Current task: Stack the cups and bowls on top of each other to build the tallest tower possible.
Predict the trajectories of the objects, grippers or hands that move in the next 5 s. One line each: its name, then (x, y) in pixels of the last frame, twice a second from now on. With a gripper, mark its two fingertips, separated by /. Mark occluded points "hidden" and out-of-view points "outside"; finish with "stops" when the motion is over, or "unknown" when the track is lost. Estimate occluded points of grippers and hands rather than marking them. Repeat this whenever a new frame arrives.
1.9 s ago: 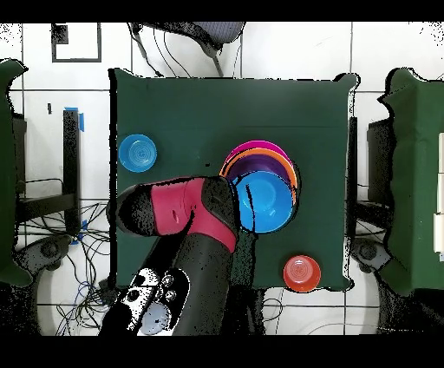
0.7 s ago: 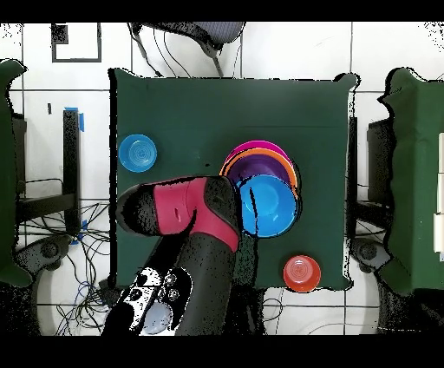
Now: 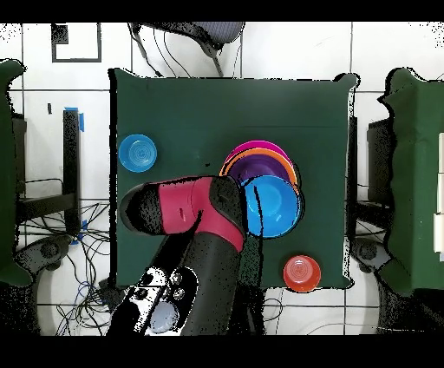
gripper: (237, 198)/(237, 198) (236, 198)/(236, 198) (236, 198)/(236, 198) (236, 198)/(236, 198) (236, 198)/(236, 198) (236, 194)/(236, 194) (236, 193)/(236, 193) (235, 193)/(235, 193) (235, 193)/(235, 193) (231, 191)/(245, 196) (232, 192)/(246, 196)

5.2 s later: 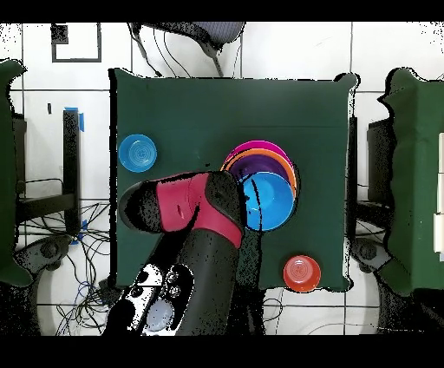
gripper: (232, 192)/(246, 196) (232, 189)/(245, 193) (229, 185)/(243, 189) (223, 181)/(237, 185) (217, 171)/(231, 175) (204, 161)/(218, 165) (193, 155)/(207, 158) (185, 147)/(198, 149) (181, 141)/(194, 144) (175, 132)/(189, 134) (175, 119)/(189, 122)

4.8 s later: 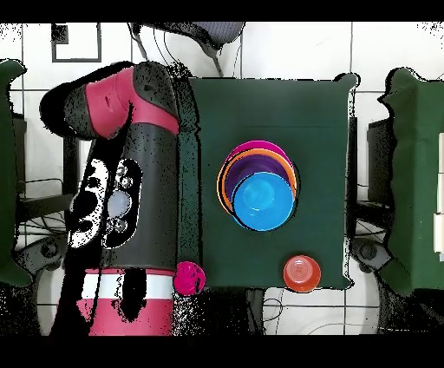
gripper: (175, 125)/(189, 127) (177, 113)/(191, 116) (174, 107)/(188, 111) (165, 102)/(179, 105) (150, 98)/(165, 102) (150, 98)/(165, 102) (159, 101)/(174, 104) (173, 104)/(187, 106) (177, 106)/(191, 108) stops

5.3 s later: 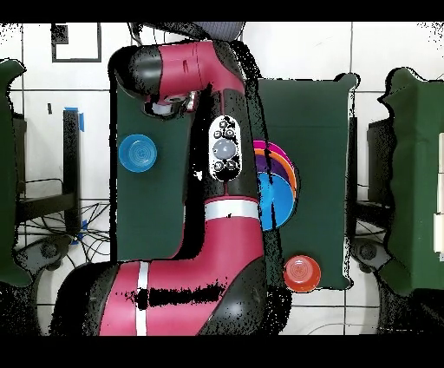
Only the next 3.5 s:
gripper: (178, 107)/(193, 109) (179, 107)/(193, 109) (180, 109)/(194, 111) (181, 111)/(195, 113) (181, 111)/(195, 113) (182, 113)/(196, 115) (182, 119)/(196, 120) (181, 120)/(195, 122)

